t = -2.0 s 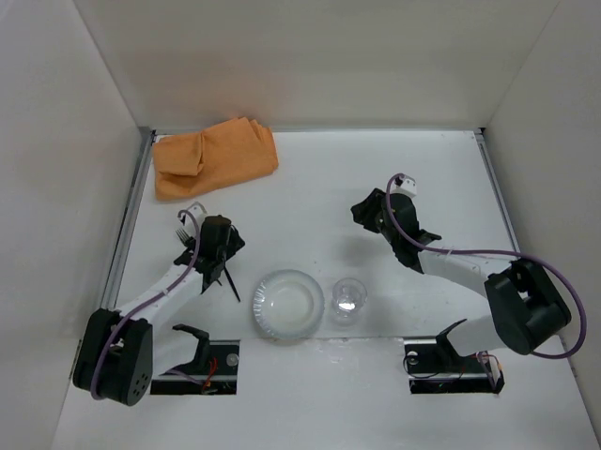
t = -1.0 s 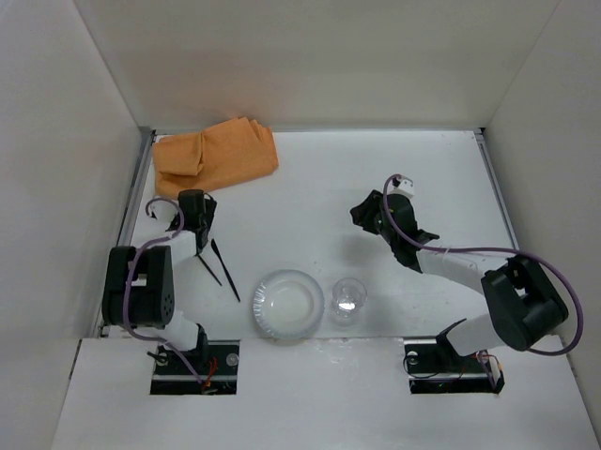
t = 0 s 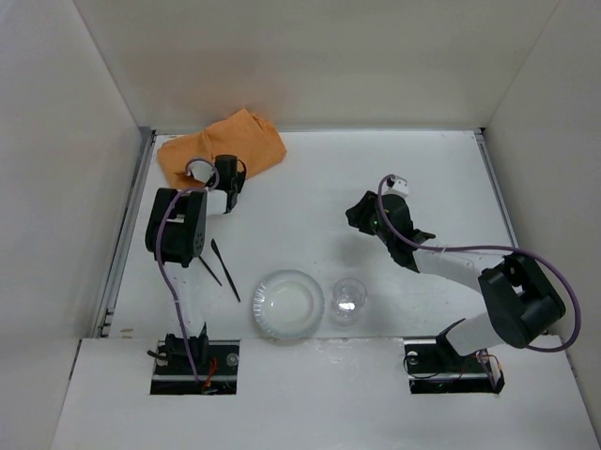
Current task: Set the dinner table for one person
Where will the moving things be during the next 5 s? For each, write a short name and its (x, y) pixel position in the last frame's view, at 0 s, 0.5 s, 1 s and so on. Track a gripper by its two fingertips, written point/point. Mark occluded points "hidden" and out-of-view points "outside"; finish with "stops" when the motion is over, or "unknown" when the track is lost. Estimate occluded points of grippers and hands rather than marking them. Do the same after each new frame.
orange cloth placemat: (224, 151) (252, 158) (251, 160) (260, 165) (273, 168) (305, 176) (305, 176) (311, 174) (328, 169) (341, 184) (328, 195)
robot's left gripper: (240, 179)/(242, 175) (329, 193)/(336, 186) (290, 180)/(302, 168) (212, 181)/(222, 167) (249, 179)/(254, 174) (289, 200)/(301, 191) (258, 221)/(272, 209) (267, 210)/(273, 205) (272, 208)/(275, 206) (268, 216)/(270, 214) (242, 227)/(246, 223)
robot's right gripper: (348, 211)/(357, 214) (352, 209)/(364, 213) (367, 202)/(378, 207) (355, 207)/(367, 212) (352, 207)/(366, 212) (340, 196)/(357, 201) (331, 180)/(347, 186) (330, 172)/(332, 173) (408, 173)/(408, 173) (410, 220)/(411, 221) (402, 223)/(411, 230)

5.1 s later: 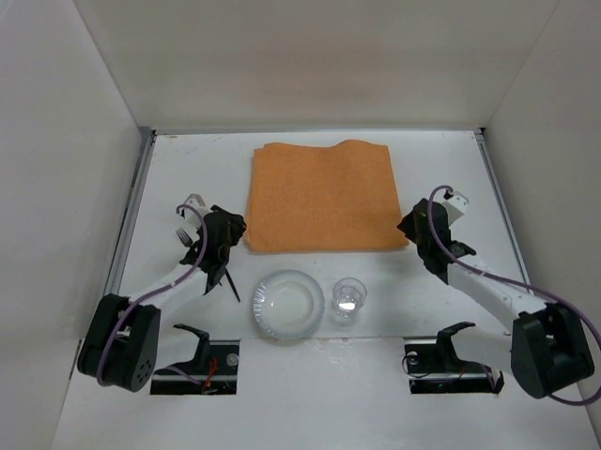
clear cup: (348, 299) (348, 299) (348, 299) (348, 299) (348, 295) (347, 286) (347, 277) (362, 174) (371, 155) (373, 161) (376, 160)
robot's left gripper: (234, 222)/(240, 216) (259, 220)/(268, 214) (253, 224)/(261, 217) (256, 218)/(264, 212) (254, 224)/(259, 221) (252, 226)/(258, 222) stops
robot's right gripper: (405, 218)/(417, 226) (356, 178)/(358, 179) (372, 175)/(377, 179) (345, 197)/(345, 197) (341, 245)/(348, 243) (353, 282)/(364, 278) (362, 269)/(362, 269) (381, 154)/(381, 154) (385, 164)/(385, 164) (391, 158)/(391, 158) (387, 157)/(396, 159)

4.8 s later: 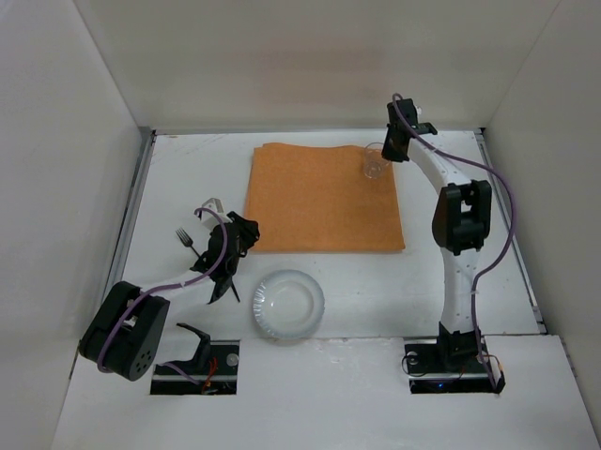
white plate: (288, 304) (288, 304) (286, 304) (278, 307) (278, 307) (284, 307) (311, 215) (318, 201) (313, 197) stops
robot's left gripper: (248, 226)/(255, 222) (247, 226)/(255, 221) (249, 226)/(258, 221) (249, 226)/(258, 221) (247, 223)/(257, 218) (245, 222)/(254, 216) (228, 222)/(238, 216) (232, 226)/(242, 220) (234, 229)/(244, 223) (230, 228)/(241, 222) (226, 240)/(232, 237)
robot's right gripper: (391, 159)/(391, 160) (394, 151)/(407, 155) (326, 270)/(341, 268) (313, 287)/(327, 286) (299, 296)/(312, 295) (303, 300)/(304, 300) (330, 214)/(332, 215) (337, 204)/(338, 205) (328, 202)/(329, 203) (329, 202)/(338, 210) (360, 212)/(361, 212)

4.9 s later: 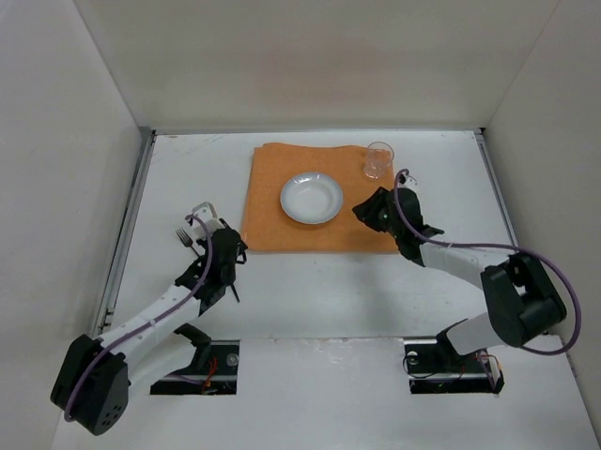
black knife: (225, 270) (225, 270) (225, 270) (230, 262) (285, 225) (341, 200) (357, 199) stops
robot's left gripper: (228, 234)/(234, 231) (217, 278)/(227, 272) (223, 280)/(232, 275) (226, 277)/(231, 275) (275, 225)/(280, 224) (348, 199)/(353, 199) (356, 207)/(360, 207) (355, 209)/(362, 208) (336, 186)/(348, 184) (199, 238)/(209, 232) (195, 263)/(203, 257)
robot's right gripper: (355, 209)/(359, 211) (366, 216)/(368, 216) (360, 218)/(362, 219) (359, 218)/(365, 220) (374, 214)/(384, 219) (396, 211)/(406, 218) (396, 212)/(406, 219) (395, 212)/(406, 220) (396, 215)/(400, 218) (387, 218)/(387, 218) (394, 210)/(395, 211)

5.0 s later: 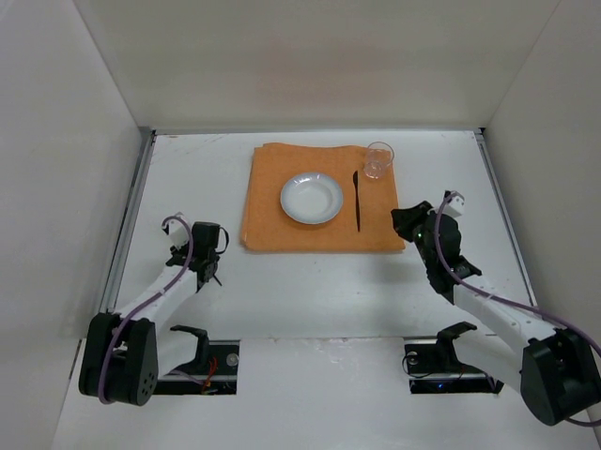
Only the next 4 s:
black fork: (200, 257) (202, 255) (220, 234) (266, 198) stops
robot's left gripper: (195, 263)/(204, 257) (202, 260)/(206, 257) (220, 235)/(224, 234) (265, 200)/(269, 200) (268, 203)/(272, 203) (266, 205)/(273, 205) (247, 205)/(265, 202) (190, 255)/(205, 240) (194, 260)/(211, 242)
robot's right gripper: (394, 210)/(395, 211) (391, 211)/(396, 214) (389, 212)/(395, 216) (388, 214)/(394, 218) (386, 216)/(392, 219) (386, 216)/(392, 220) (388, 217)/(391, 219) (399, 215)/(406, 221) (397, 217)/(406, 224)

